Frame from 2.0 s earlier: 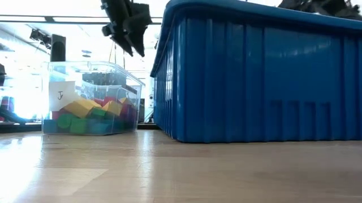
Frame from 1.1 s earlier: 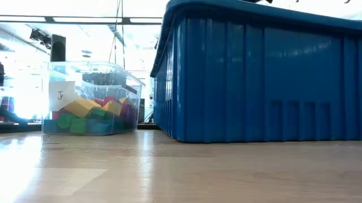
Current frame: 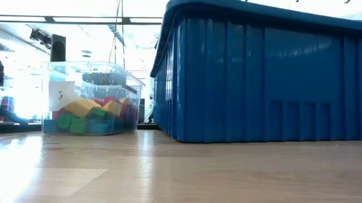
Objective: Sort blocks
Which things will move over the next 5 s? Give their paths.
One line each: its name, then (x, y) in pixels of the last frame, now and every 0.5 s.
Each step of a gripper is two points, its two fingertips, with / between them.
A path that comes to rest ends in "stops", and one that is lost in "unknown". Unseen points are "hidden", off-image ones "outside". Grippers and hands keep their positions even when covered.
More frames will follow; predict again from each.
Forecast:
large blue plastic bin: (263, 74) (263, 74) (263, 74) (263, 74) (259, 74) (260, 74) (260, 74) (258, 74) (254, 74) (250, 74) (250, 74)
yellow block: hidden (151, 30) (103, 75) (90, 100) stops
robot's left gripper: outside (154, 28)/(158, 27) (105, 58)/(114, 61) (104, 62)/(116, 68) (109, 62)/(123, 66) (116, 62)/(130, 64) (121, 61)/(135, 62) (122, 61)/(136, 62) (123, 61)/(137, 61) (123, 61)/(137, 61) (127, 60)/(140, 60)
robot's right gripper: outside/(205, 1) (203, 32)/(208, 41) (190, 71)/(199, 76) (187, 107)/(197, 109) (190, 123)/(197, 123) (194, 111)/(195, 111) (207, 94)/(208, 94) (228, 128)/(222, 128) (216, 130)/(214, 129) (214, 128)/(209, 122) (206, 125)/(197, 118)

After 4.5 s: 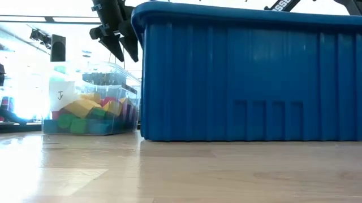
large blue plastic bin: (250, 74) (250, 74) (250, 74) (253, 74) (264, 74) stops
yellow cylinder block: hidden hidden hidden hidden hidden hidden hidden hidden hidden (132, 37) (111, 61)
robot's left gripper: (123, 61)/(137, 61) (127, 60)/(140, 60) (130, 59)/(143, 58) (132, 56)/(144, 56) (152, 41)/(163, 40) (159, 26)/(173, 15) (172, 12)/outside (182, 20)/outside (187, 13)/(193, 4) (144, 26)/(151, 22) (108, 60)/(116, 60)
robot's right gripper: (214, 128)/(209, 122) (206, 125)/(197, 118) (213, 131)/(207, 128) (213, 118)/(210, 116) (210, 65)/(209, 66) (203, 45)/(203, 46) (195, 26)/(196, 25) (194, 17)/(195, 16) (193, 16)/(194, 14) (194, 20)/(196, 16) (194, 22)/(197, 21)

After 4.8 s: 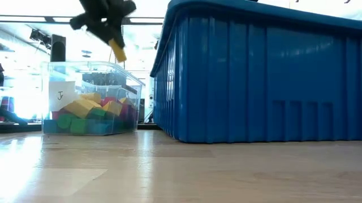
yellow cylinder block: (118, 50) (101, 77) (116, 94) (119, 98) stops
robot's left gripper: (116, 47)/(123, 46) (100, 73)/(109, 74) (96, 69)/(111, 69) (119, 54)/(133, 49) (121, 52)/(136, 47) (122, 52)/(136, 46) (123, 51)/(137, 45) (124, 51)/(139, 44) (127, 50)/(141, 43) stops
robot's right gripper: (194, 21)/(197, 18) (194, 23)/(198, 22) (195, 28)/(202, 31) (204, 48)/(212, 49) (206, 75)/(212, 69) (217, 100)/(219, 89) (230, 113)/(233, 103) (233, 113)/(236, 104) (233, 117)/(234, 108) (231, 117)/(233, 108) (234, 107)/(233, 97)

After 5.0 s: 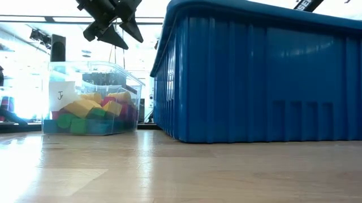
robot's left gripper: (129, 48)/(143, 41) (130, 47)/(145, 39) (132, 46)/(146, 37) (133, 45)/(147, 36) (133, 45)/(147, 36) (133, 45)/(147, 36) (134, 44)/(148, 36) (135, 43)/(149, 34) (136, 42)/(150, 32) (150, 22)/(162, 9) (156, 12)/outside
robot's right gripper: (234, 107)/(233, 97) (232, 119)/(228, 109) (219, 106)/(217, 99) (221, 98)/(223, 95) (221, 97)/(224, 94) (222, 99)/(224, 95) (222, 102)/(225, 100) (218, 122)/(224, 119) (219, 125)/(221, 124) (217, 90)/(219, 90) (202, 37)/(202, 36)

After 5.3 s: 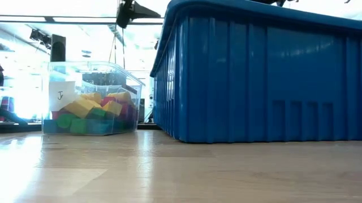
yellow rectangular block: hidden hidden hidden hidden hidden (108, 67) (105, 105) (105, 109) stops
robot's left gripper: (161, 15)/outside (177, 16)/outside (182, 26)/(192, 6) (184, 22)/(190, 11) (160, 20)/(166, 13) (102, 62)/(111, 61) (100, 71)/(117, 69) (107, 67)/(123, 65) (115, 63)/(131, 60) (134, 41)/(149, 31) (173, 17)/outside
robot's right gripper: (197, 27)/(197, 25) (193, 16)/(192, 14) (185, 24)/(185, 21) (184, 21)/(184, 18) (195, 20)/(197, 15) (210, 71)/(214, 67) (230, 113)/(227, 106) (234, 126)/(230, 119) (238, 126)/(236, 124) (224, 90)/(223, 89) (203, 22)/(203, 20)

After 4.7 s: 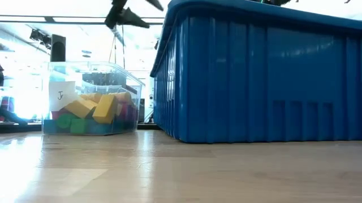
yellow block: hidden hidden hidden hidden hidden (140, 23) (109, 73) (101, 93) (100, 100) stops
robot's left gripper: (149, 27)/(163, 11) (184, 17)/outside (185, 27)/(201, 8) (189, 20)/(199, 7) (185, 20)/(191, 13) (142, 24)/(148, 19) (105, 54)/(114, 55) (101, 64)/(119, 65) (105, 62)/(123, 63) (112, 60)/(129, 60) (113, 61)/(131, 60)
robot's right gripper: (214, 57)/(214, 55) (197, 21)/(196, 18) (190, 19)/(190, 16) (187, 12)/(186, 10) (192, 7)/(192, 0) (209, 32)/(209, 30) (212, 65)/(213, 61) (228, 102)/(225, 95) (237, 114)/(232, 107) (241, 121)/(237, 116) (236, 107)/(236, 107)

